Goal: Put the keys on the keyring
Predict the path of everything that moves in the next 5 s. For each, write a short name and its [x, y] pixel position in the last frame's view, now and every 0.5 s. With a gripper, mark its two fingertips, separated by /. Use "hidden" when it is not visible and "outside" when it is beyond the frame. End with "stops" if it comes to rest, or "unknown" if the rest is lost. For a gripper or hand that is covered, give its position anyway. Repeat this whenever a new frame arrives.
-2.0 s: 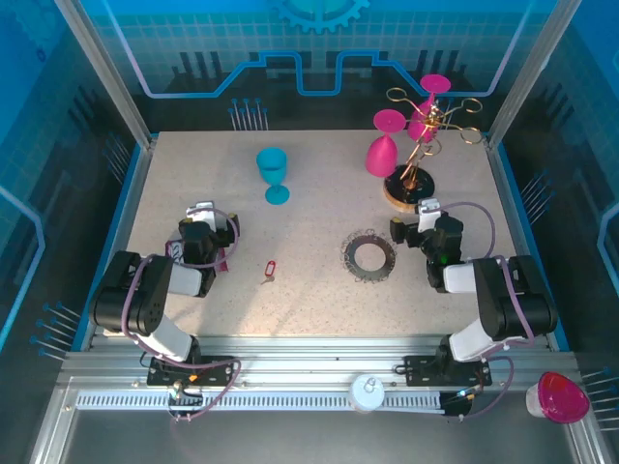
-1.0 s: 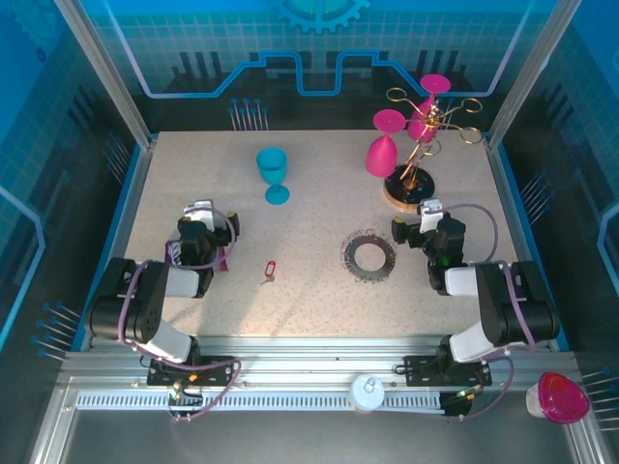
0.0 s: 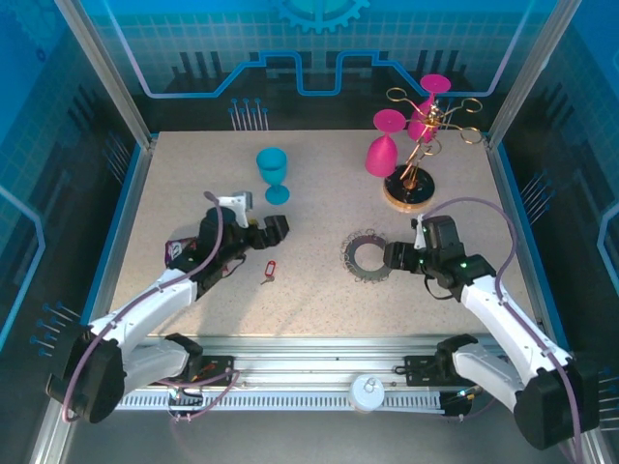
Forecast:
metal ring disc with keyrings: [369, 256] [369, 256] [369, 256] [369, 256] [368, 254] [355, 246] [337, 244] [332, 259] [330, 278] stops
robot's left gripper: [257, 222]/[284, 219] [289, 261]/[316, 253] [293, 258]/[319, 249] [293, 257]/[319, 248] [289, 249]/[316, 242] [289, 218]/[316, 233] [307, 228]/[318, 249] [322, 248]/[324, 262] [328, 254]/[328, 265] [329, 259]/[329, 264] [328, 261]/[328, 261]
robot's right gripper: [389, 253]/[412, 255] [385, 278]/[397, 279] [386, 278]/[392, 279] [384, 276]/[388, 277] [387, 272]/[388, 272] [368, 237]/[368, 236] [347, 240]/[347, 240] [340, 256]/[340, 255] [335, 260]/[335, 260] [332, 261]/[332, 261] [332, 264]/[333, 252]

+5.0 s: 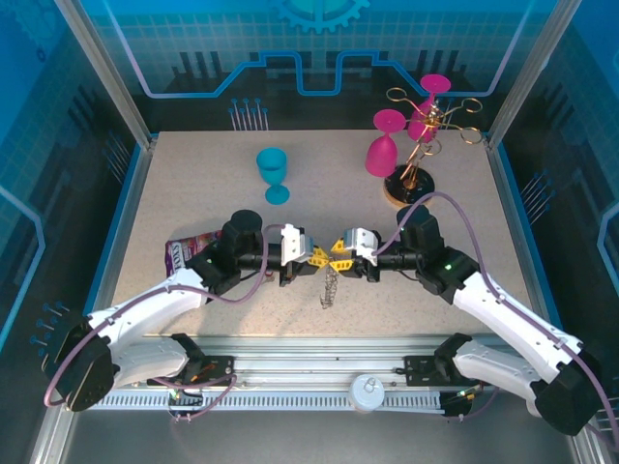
metal ring disc with keyrings: [330, 279] [327, 281] [324, 284] [320, 285] [317, 286] [313, 286] [310, 286] [315, 287] [321, 288] [318, 288] [310, 287]
robot's left gripper: [328, 261]/[329, 261] [322, 265]/[322, 265] [322, 270]/[322, 270] [318, 262]/[319, 273] [313, 264]/[315, 277] [317, 267]/[319, 278] [317, 269]/[318, 278] [313, 270]/[314, 278] [315, 272]/[316, 278] [314, 274]/[314, 274] [307, 271]/[307, 271]
robot's right gripper: [332, 264]/[332, 252] [337, 268]/[337, 257] [328, 271]/[328, 266] [327, 271]/[327, 270] [326, 272]/[326, 272] [321, 270]/[321, 269] [320, 271]/[320, 270] [323, 274]/[323, 273] [319, 274]/[319, 273] [324, 279]/[325, 266] [325, 276]/[326, 266]

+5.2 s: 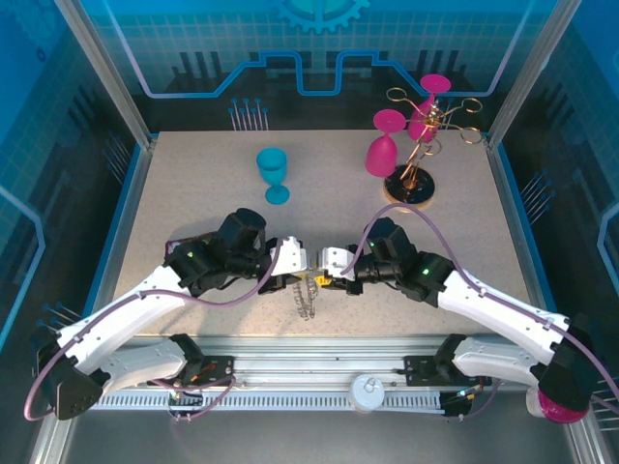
metal ring disc with keyrings: [307, 287] [308, 286] [313, 286] [320, 286] [320, 285] [315, 284] [312, 283] [315, 285] [315, 289] [308, 291] [308, 287]

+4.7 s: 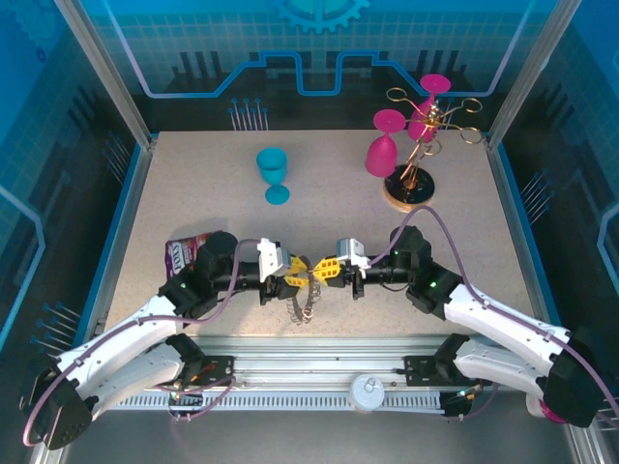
metal ring disc with keyrings: [304, 290] [310, 284] [317, 286] [307, 288] [301, 287] [309, 291] [313, 294] [311, 294] [309, 293] stops
robot's left gripper: [307, 269]/[308, 281] [310, 272]/[311, 274] [304, 270]/[304, 271] [303, 277]/[303, 278] [303, 277]/[303, 277] [296, 276]/[298, 288] [305, 275]/[306, 284] [306, 281]/[306, 281] stops

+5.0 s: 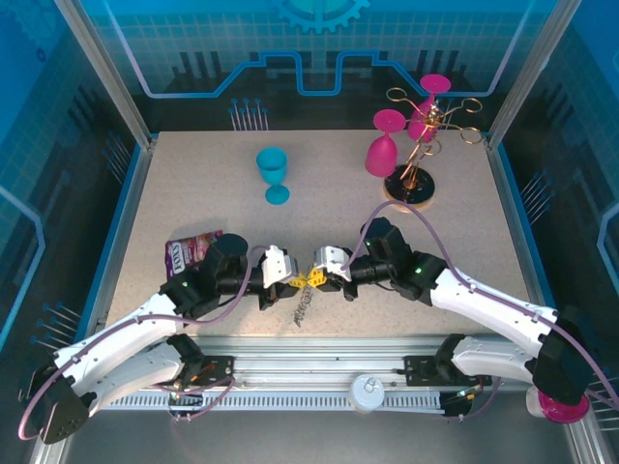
metal ring disc with keyrings: [306, 294] [304, 288] [259, 253] [230, 246] [232, 244] [260, 253] [283, 270] [288, 276] [292, 276] [295, 276] [300, 277]
key with red tag: hidden hidden [269, 272] hidden hidden hidden [338, 302] [338, 302] [340, 289] [340, 272] [330, 272]
robot's left gripper: [306, 283]/[306, 283] [299, 271]/[299, 271] [249, 242]/[249, 242] [215, 234]/[216, 234] [216, 235]/[216, 235] [247, 241]/[247, 241] [285, 263]/[285, 263] [286, 264]/[286, 264] [287, 265]/[287, 265] [295, 259]/[295, 259] [304, 264]/[304, 264]
robot's right gripper: [309, 282]/[309, 281] [322, 271]/[326, 257] [300, 263]/[307, 258] [266, 281]/[277, 276] [271, 276]/[274, 274] [309, 286]/[310, 286] [341, 294]/[345, 292] [342, 294]/[345, 293] [342, 290]/[343, 290] [342, 268]/[342, 268] [327, 271]/[327, 271]

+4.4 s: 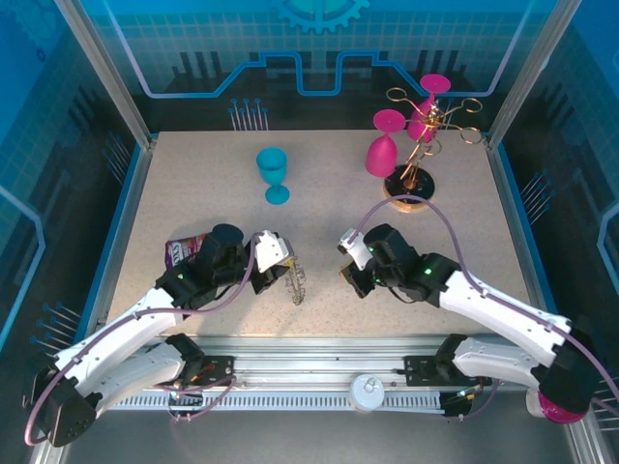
metal ring disc with keyrings: [294, 276] [299, 277] [304, 278] stops
key with red tag: [342, 272] [332, 272] [321, 272] [312, 272] [310, 273] [315, 265] [315, 262] [323, 257] [317, 264] stops
robot's left gripper: [292, 261]/[292, 261] [302, 262]/[302, 262] [307, 266]/[307, 266] [308, 268]/[308, 268] [308, 267]/[308, 267] [306, 262]/[306, 263] stops
robot's right gripper: [345, 270]/[345, 270] [330, 273]/[330, 272] [319, 268]/[319, 267] [313, 266]/[313, 265] [315, 263]/[315, 262] [323, 261]/[324, 260] [324, 256]/[325, 255] [338, 244]/[339, 244] [319, 260]/[319, 260] stops

